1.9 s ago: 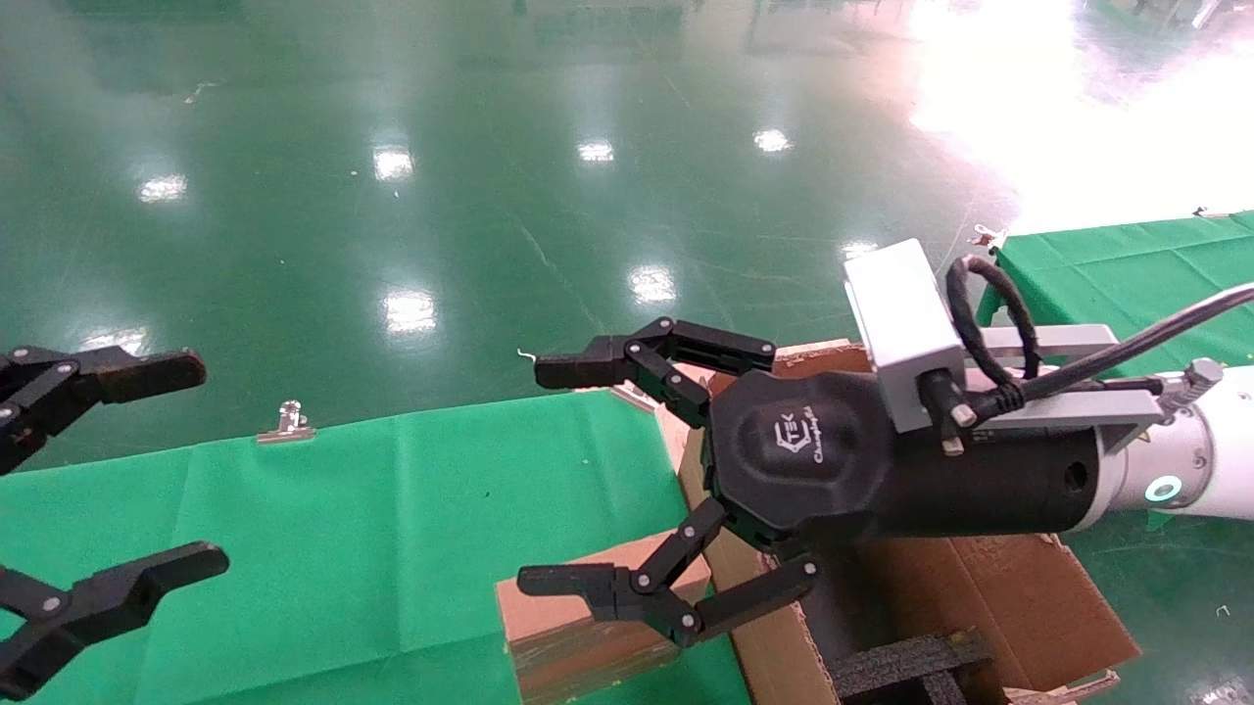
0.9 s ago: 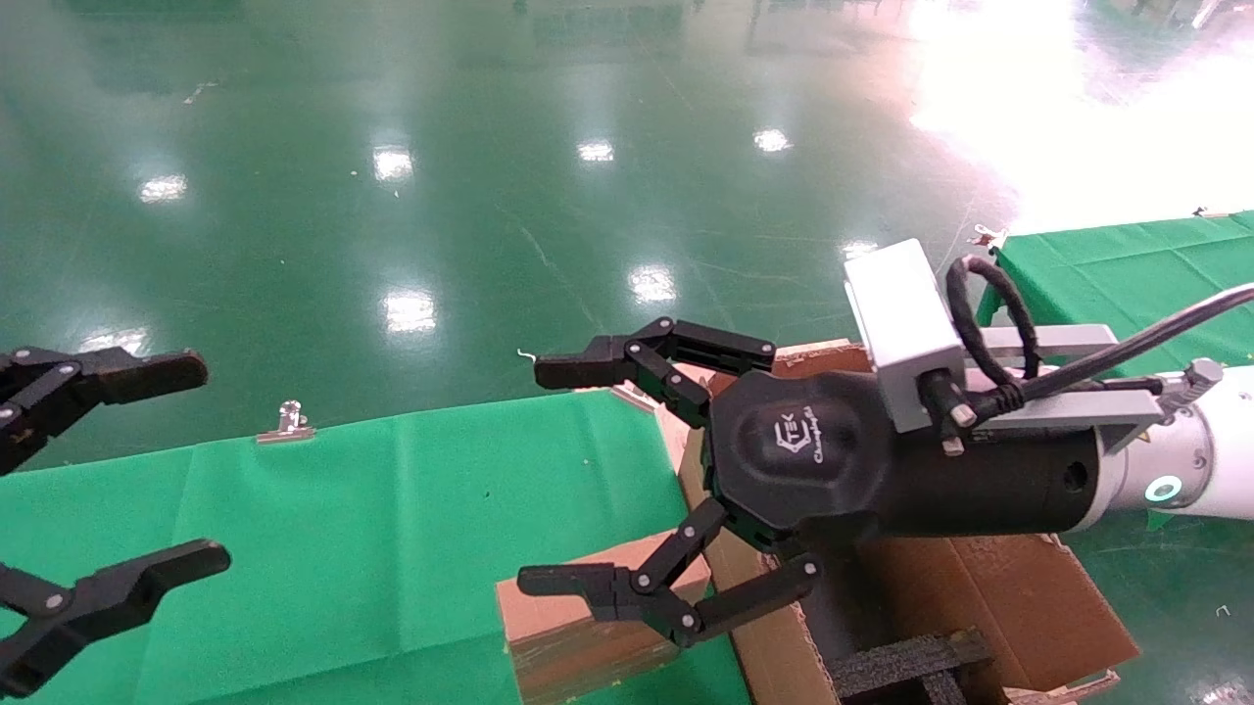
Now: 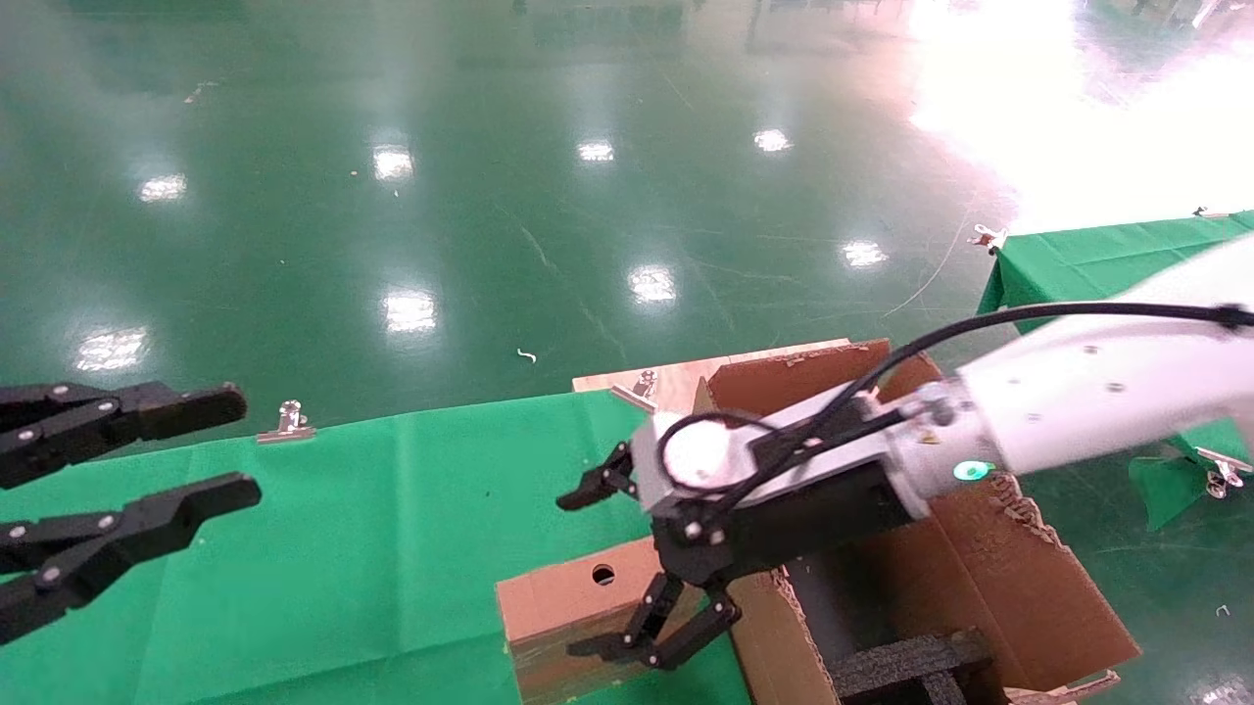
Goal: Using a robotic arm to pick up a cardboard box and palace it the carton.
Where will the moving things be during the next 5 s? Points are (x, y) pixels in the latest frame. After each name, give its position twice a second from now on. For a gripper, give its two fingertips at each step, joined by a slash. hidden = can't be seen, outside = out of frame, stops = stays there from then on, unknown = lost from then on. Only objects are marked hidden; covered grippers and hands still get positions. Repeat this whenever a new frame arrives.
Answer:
small cardboard box: (602, 617) (602, 617) (602, 618) (602, 619) (604, 629) (602, 615) (629, 376) (775, 408) (915, 454) (988, 497) (971, 504)
robot's left gripper: (100, 523)/(84, 427) (108, 484)/(104, 456) (108, 475)/(106, 463) (108, 493)/(100, 448) (95, 535)/(76, 419) (73, 569)/(50, 403) stops
robot's right gripper: (578, 642)/(564, 528) (636, 641)/(606, 545) (664, 641)/(625, 553) (661, 639)/(625, 558) (649, 628)/(626, 573) (634, 569)/(622, 539) (659, 397)/(650, 366) (792, 384)/(785, 355) (981, 447)/(978, 422) (1028, 509)/(1025, 487) (1001, 509)/(1001, 489)

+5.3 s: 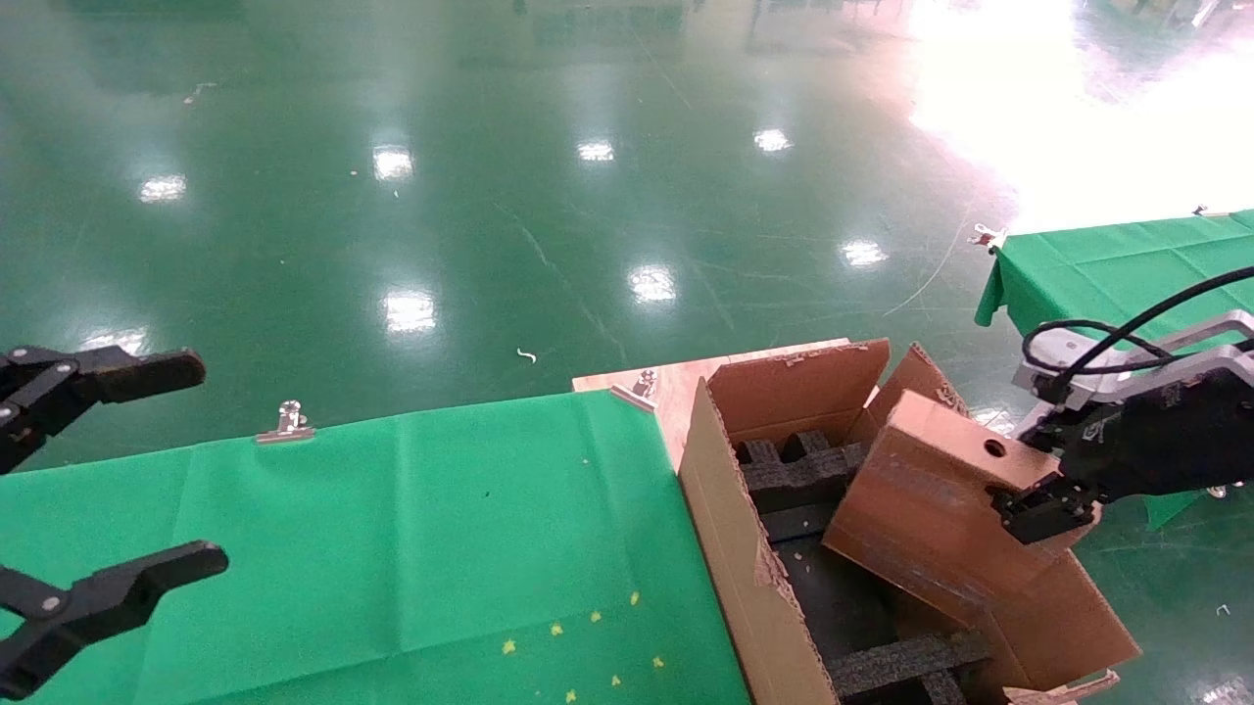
small cardboard box: (960, 509) (974, 507) (987, 505) (992, 503) (979, 503) (959, 502) (944, 514) (935, 536) (928, 553) (924, 560) (904, 566)
robot's right gripper: (988, 496)/(995, 480) (988, 490)/(998, 476) (1013, 491)/(1029, 483) (1017, 490)/(1035, 485) (1001, 486)/(1019, 481) (981, 480)/(997, 476) (961, 504)/(977, 499) (947, 528)/(962, 524) (934, 559)/(949, 554) (930, 569)/(945, 564) (926, 561)/(951, 552)

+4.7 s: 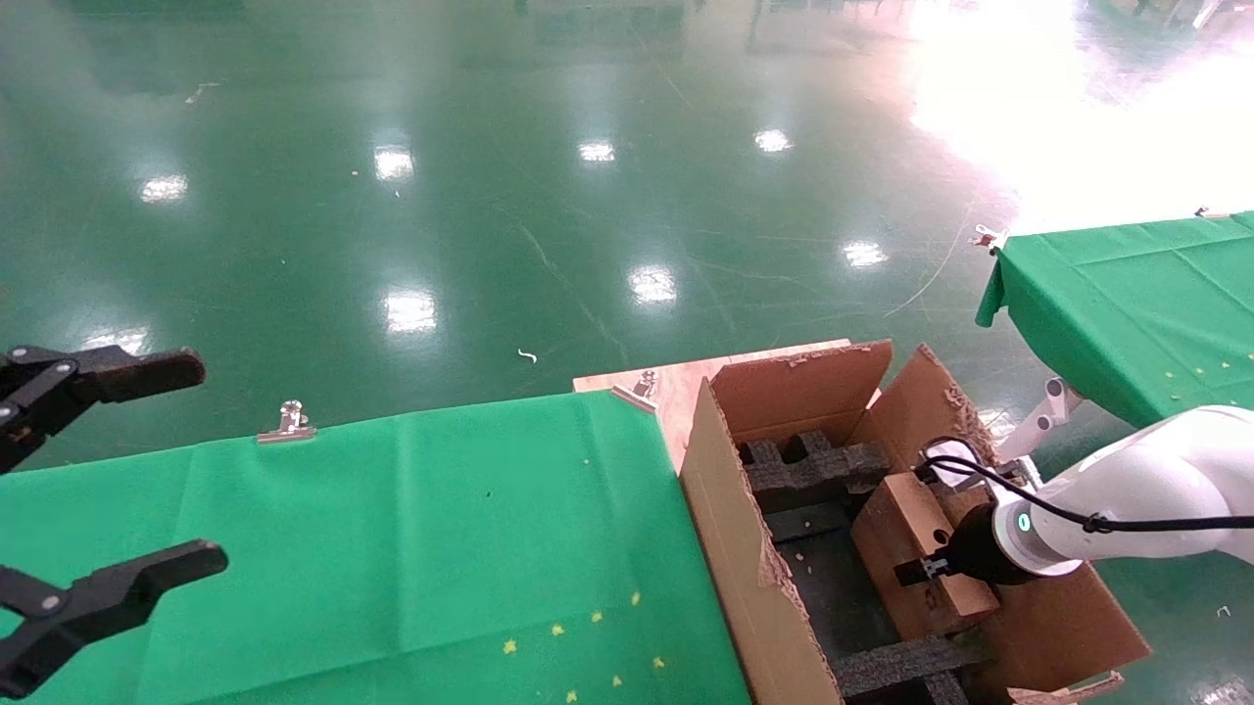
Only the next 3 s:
small cardboard box: (923, 562) (891, 568) stops
robot's right gripper: (930, 569)/(947, 563) (918, 542)/(952, 530) (840, 403)/(893, 383) (777, 324)/(839, 298) (714, 380)/(770, 348) (618, 447)/(666, 401) (538, 500)/(575, 424)

